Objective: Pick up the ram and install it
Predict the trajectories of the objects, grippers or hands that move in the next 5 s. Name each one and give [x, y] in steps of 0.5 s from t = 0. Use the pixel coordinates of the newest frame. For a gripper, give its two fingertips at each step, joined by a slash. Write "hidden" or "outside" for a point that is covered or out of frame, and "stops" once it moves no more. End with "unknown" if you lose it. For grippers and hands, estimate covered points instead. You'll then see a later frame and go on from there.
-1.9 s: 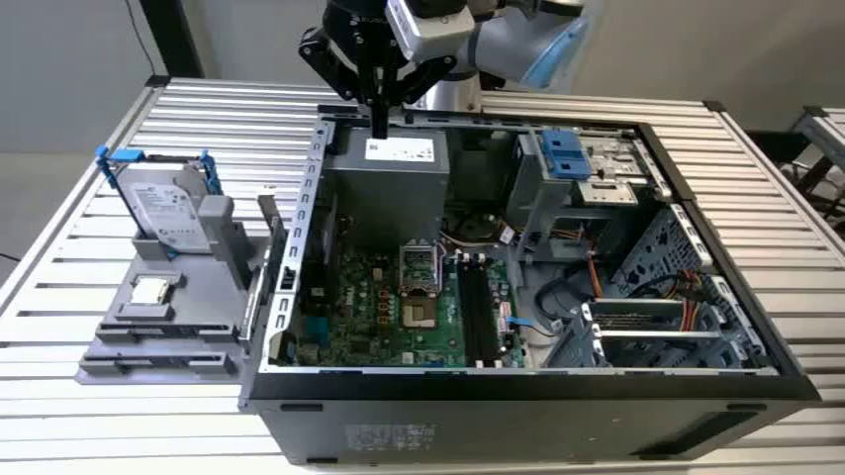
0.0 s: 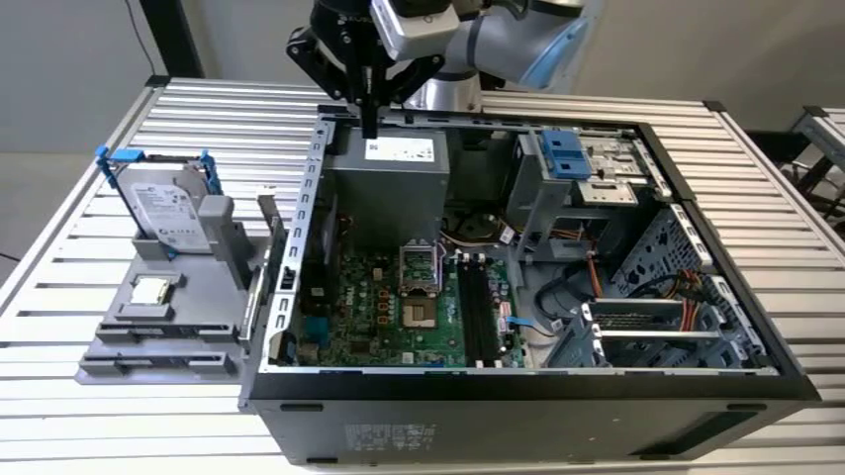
gripper: [374, 133]/[374, 133] [360, 133]/[360, 133] [349, 133]/[349, 133] [334, 132]/[334, 132] [319, 132]/[319, 132] [304, 131]/[304, 131] [287, 130]/[287, 130] [269, 130]/[269, 130] [251, 129]/[251, 129] [231, 129]/[231, 129] [209, 128]/[209, 128]

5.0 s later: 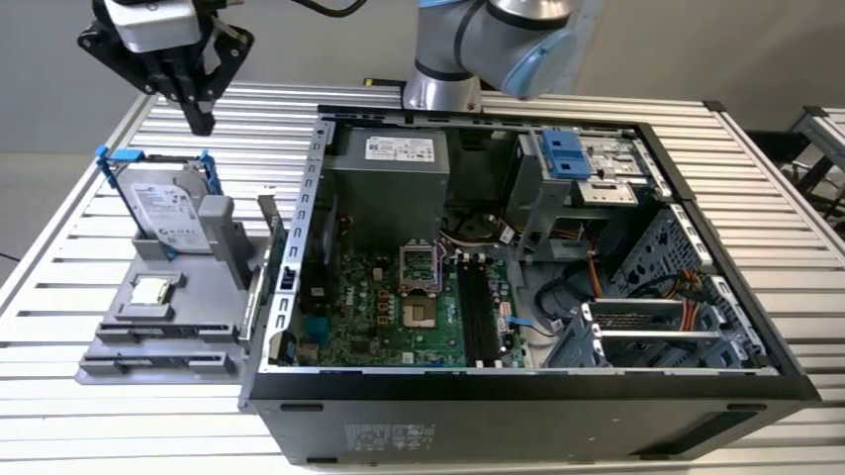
gripper: [209, 128]/[209, 128] [188, 128]/[188, 128] [170, 128]/[170, 128] [154, 128]/[154, 128] [144, 128]/[144, 128] [144, 129]/[144, 129] [138, 139]/[138, 139] [130, 152]/[130, 152] [117, 165]/[117, 165] [102, 180]/[102, 180] [88, 197]/[88, 197]

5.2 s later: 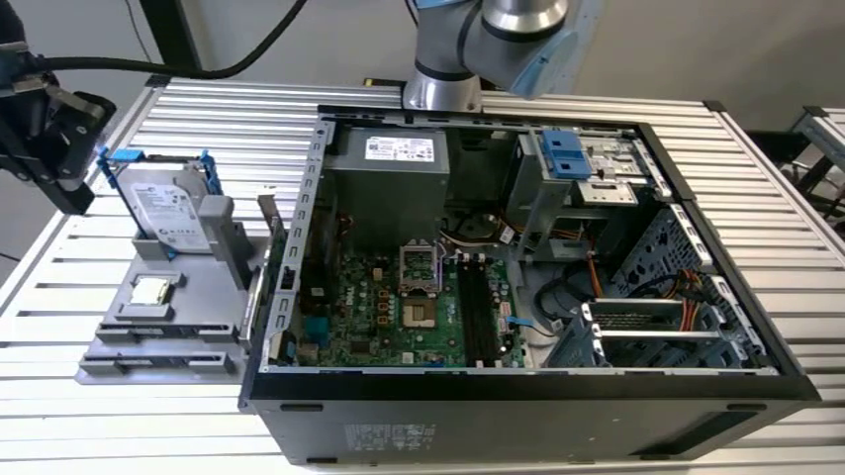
gripper: [83, 203]/[83, 203] [73, 218]/[73, 218] [68, 225]/[68, 225] stops

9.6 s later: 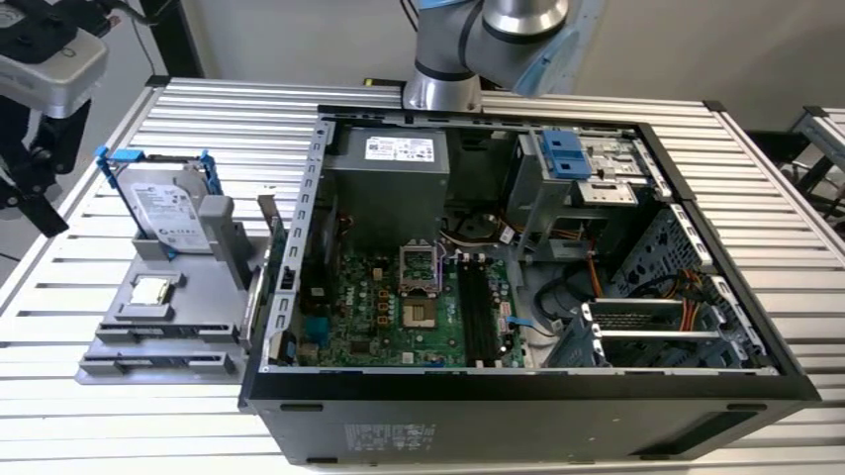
gripper: [55, 225]/[55, 225] [54, 226]/[54, 226] [53, 226]/[53, 226] [52, 226]/[52, 226] [49, 226]/[49, 226] [49, 227]/[49, 227] [52, 228]/[52, 228] [59, 229]/[59, 229] [68, 229]/[68, 229] stops

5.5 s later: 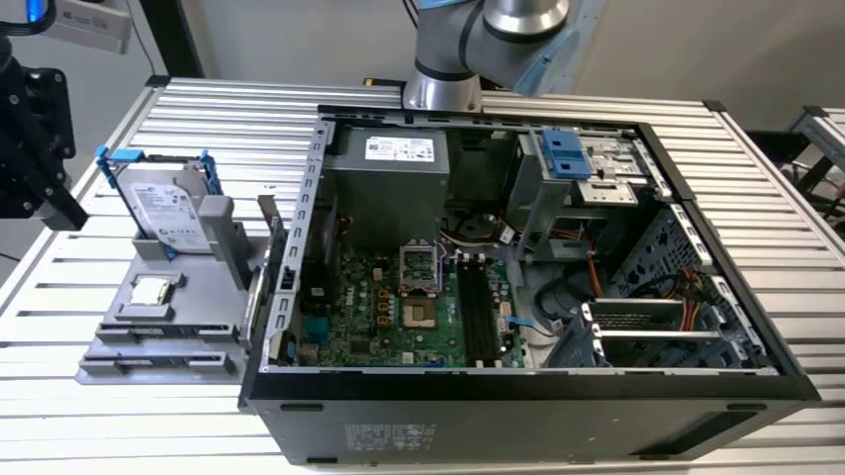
gripper: [73, 222]/[73, 222] [75, 219]/[75, 219] [81, 211]/[81, 211] [83, 209]/[83, 209] [82, 209]/[82, 209] [95, 157]/[49, 245] [95, 157]/[49, 245] [98, 159]/[53, 246] [101, 166]/[59, 253] [102, 175]/[60, 261] [102, 179]/[61, 265]

